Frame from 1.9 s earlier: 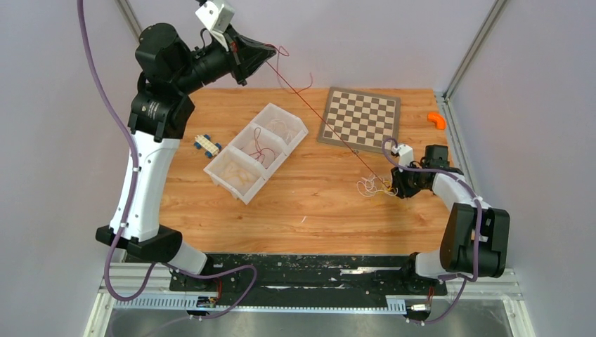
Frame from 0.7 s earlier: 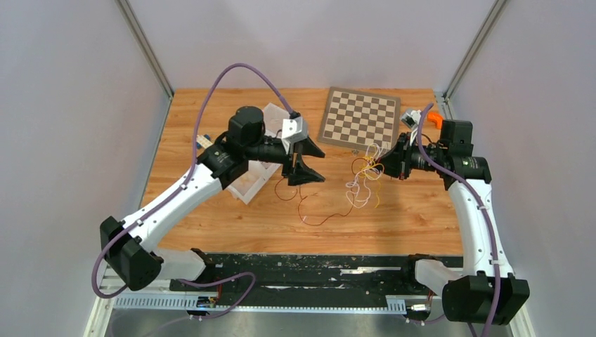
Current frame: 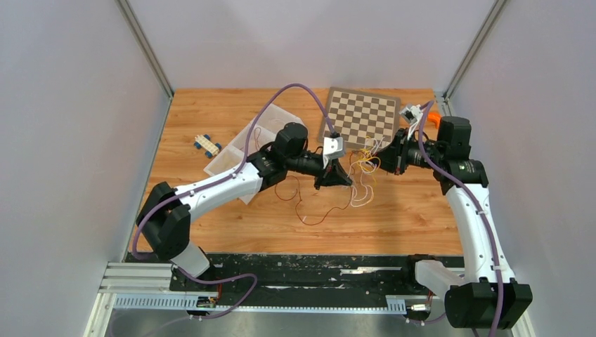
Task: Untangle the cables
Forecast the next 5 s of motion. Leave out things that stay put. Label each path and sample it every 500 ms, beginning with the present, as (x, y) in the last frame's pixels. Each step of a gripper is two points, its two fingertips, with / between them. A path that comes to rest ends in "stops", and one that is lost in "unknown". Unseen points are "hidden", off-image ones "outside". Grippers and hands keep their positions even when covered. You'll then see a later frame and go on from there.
long white cable: (362, 184) (326, 140) (267, 84) (301, 90) (289, 92) (280, 99) (281, 113) (281, 126) (279, 122) (280, 119) (283, 123)
short white cable: (372, 156) (384, 187) (390, 193) (388, 190) stops
yellow cable: (366, 160) (381, 184) (388, 190) (386, 188) stops
robot's left gripper: (352, 184)/(352, 184) (319, 113)/(319, 113) (282, 46)/(282, 46) (280, 57)/(280, 57) (280, 65)/(280, 65) (267, 82)/(267, 82) (264, 115)/(264, 115) (267, 122)/(267, 122) (271, 91)/(271, 91) (270, 111)/(270, 111) (273, 116)/(273, 116)
robot's right gripper: (367, 160)/(367, 159) (385, 190)/(385, 190) (394, 199)/(396, 199) (390, 194)/(391, 194) stops

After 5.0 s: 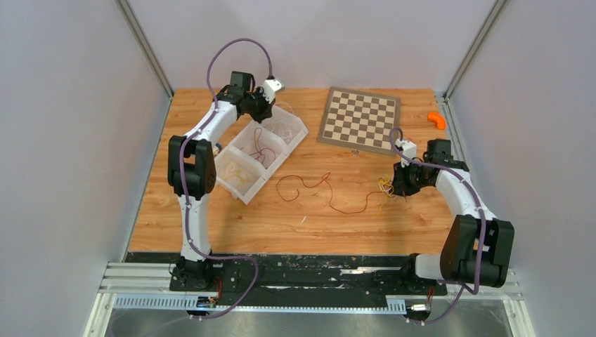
red cable: (330, 194) (330, 193) (329, 192) (327, 188) (324, 186) (323, 187) (326, 188) (326, 188) (327, 187) (332, 179) (336, 171)
short white cable: (387, 188) (387, 184) (384, 176) (377, 164) (369, 160) (363, 165) (360, 168) (359, 168) (354, 165) (329, 136) (303, 107)
yellow cable: (385, 185) (385, 182) (382, 175) (373, 166) (366, 162) (364, 161) (362, 163) (360, 163) (360, 165) (369, 168) (379, 172)
robot's left gripper: (272, 116)/(272, 116) (267, 125)/(267, 126) (266, 100)/(276, 115) (288, 122)/(295, 135) (333, 158)/(334, 168) (352, 167)/(353, 179) (358, 171)/(358, 183) (357, 175)/(357, 182) (354, 178)/(354, 178) (336, 166)/(336, 166) (299, 99)/(299, 99)
robot's right gripper: (390, 191)/(390, 191) (390, 189)/(391, 188) (387, 182)/(388, 182) (377, 163)/(377, 162) (364, 163)/(364, 163) (358, 168)/(358, 168) (354, 174)/(354, 174) (354, 175)/(354, 175) (354, 176)/(354, 176) (375, 166)/(375, 166) (395, 180)/(396, 180)

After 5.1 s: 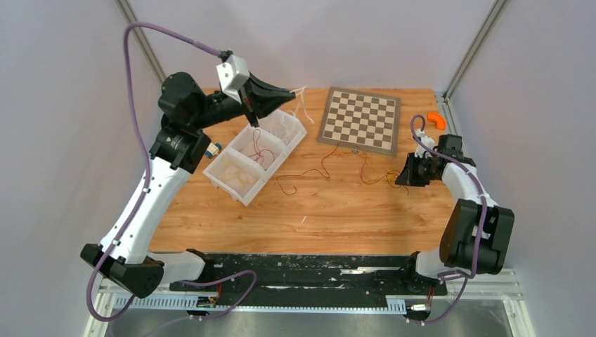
red cable: (337, 170) (337, 170) (337, 171) (336, 171) (334, 169) (339, 179) (345, 186) (350, 186) (345, 187) (344, 183) (357, 171)
short white cable: (300, 103) (291, 98) (286, 106) (281, 124) (281, 127) (277, 126) stops
yellow cable: (380, 172) (382, 174) (380, 177) (373, 183) (361, 177) (346, 196) (336, 211) (334, 211) (334, 210) (330, 177) (319, 101)
robot's left gripper: (295, 94)/(295, 94) (285, 66)/(285, 66) (282, 93)/(282, 93) (275, 105)/(275, 105) (265, 124)/(275, 129) (283, 111)/(292, 130) (320, 190)/(319, 210) (325, 200)/(322, 218) (335, 185)/(335, 204) (337, 191)/(337, 202) (350, 162)/(350, 162)
robot's right gripper: (396, 182)/(397, 182) (397, 185)/(398, 185) (395, 181)/(395, 181) (395, 180)/(396, 180) (382, 166)/(382, 166) (373, 158)/(373, 158) (369, 164)/(369, 163) (374, 167)/(374, 167) (379, 174)/(380, 173) (388, 175)/(388, 174) (395, 191)/(395, 191)

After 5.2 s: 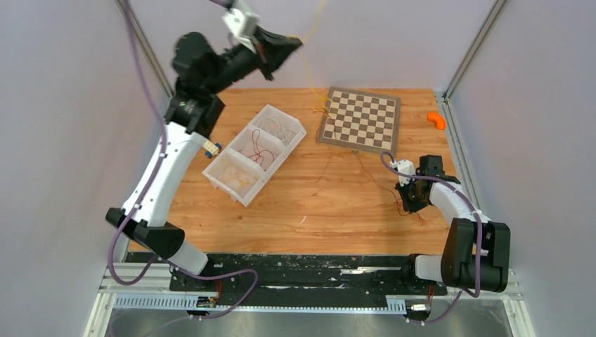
red cable: (363, 166) (363, 154) (381, 172) (382, 175) (372, 173) (369, 173) (368, 173) (365, 172) (357, 169) (351, 166) (351, 166)
yellow cable: (314, 65) (255, 60) (210, 39) (213, 49) (228, 114) (232, 165) (235, 173) (240, 178) stops
robot's left gripper: (305, 44)/(305, 44) (219, 20)/(219, 20) outside (179, 15)/(179, 15) (214, 107)/(214, 107) (219, 138)/(219, 138) (221, 157)/(221, 157) (232, 180)/(232, 180) (227, 160)/(236, 172) (280, 141)/(288, 156) (304, 160)/(314, 169)
robot's right gripper: (405, 209)/(405, 209) (429, 211)/(430, 211) (471, 217)/(472, 217) (470, 221)/(471, 221) (435, 201)/(435, 201) (423, 194)/(423, 194) (423, 194)/(423, 194) (416, 192)/(416, 192) (405, 182)/(405, 182) (381, 169)/(381, 169) (367, 166)/(367, 166)

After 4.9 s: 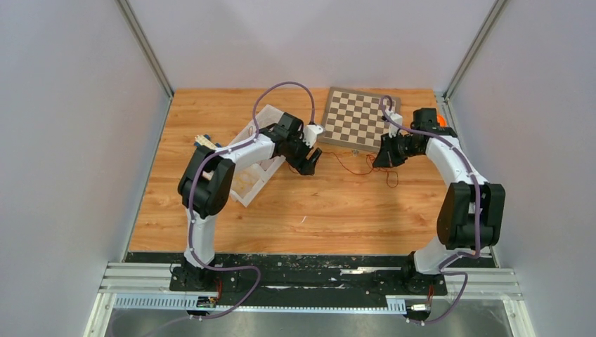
red cable: (353, 166) (343, 166) (338, 167) (336, 168) (338, 168) (340, 165) (341, 153) (332, 151) (324, 144) (334, 143) (328, 139)
robot's left gripper: (302, 162)/(313, 173) (314, 165)/(315, 166) (317, 169)/(317, 169) (318, 166)/(323, 170) (315, 170)/(322, 174) (310, 162)/(319, 168) (296, 124)/(307, 146) (322, 131)/(327, 158) (336, 139)/(336, 139) (330, 135)/(330, 135) (341, 124)/(341, 124)
robot's right gripper: (373, 165)/(373, 165) (345, 162)/(346, 162) (336, 166)/(343, 165) (333, 167)/(345, 162) (329, 172)/(342, 164) (336, 170)/(337, 170) (340, 140)/(340, 140) (326, 136)/(326, 135) (338, 124)/(338, 124) (345, 140)/(345, 140) (325, 140)/(325, 140)

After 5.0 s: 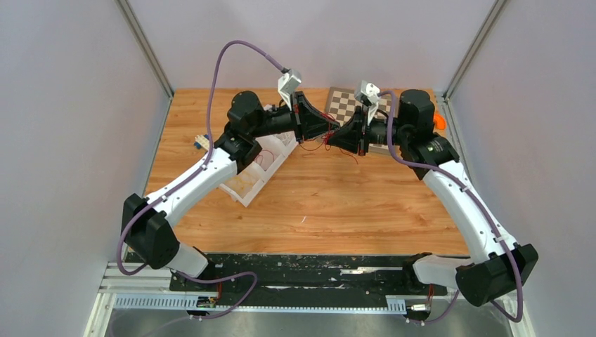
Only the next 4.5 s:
red cable: (328, 140) (317, 133) (273, 124) (271, 135) (266, 148) (257, 148) (255, 148) (262, 153) stops
robot's left gripper: (340, 125)/(340, 125) (323, 128)/(323, 128) (271, 123)/(271, 123) (270, 130)/(270, 130) (263, 141)/(263, 141) (247, 141)/(247, 141) (243, 135)/(243, 135) (267, 154)/(267, 154) (261, 154)/(262, 160) (253, 134)/(258, 153)
robot's right gripper: (325, 141)/(325, 141) (344, 146)/(355, 126) (350, 156)/(366, 137) (351, 160)/(367, 141) (351, 162)/(367, 145) stops

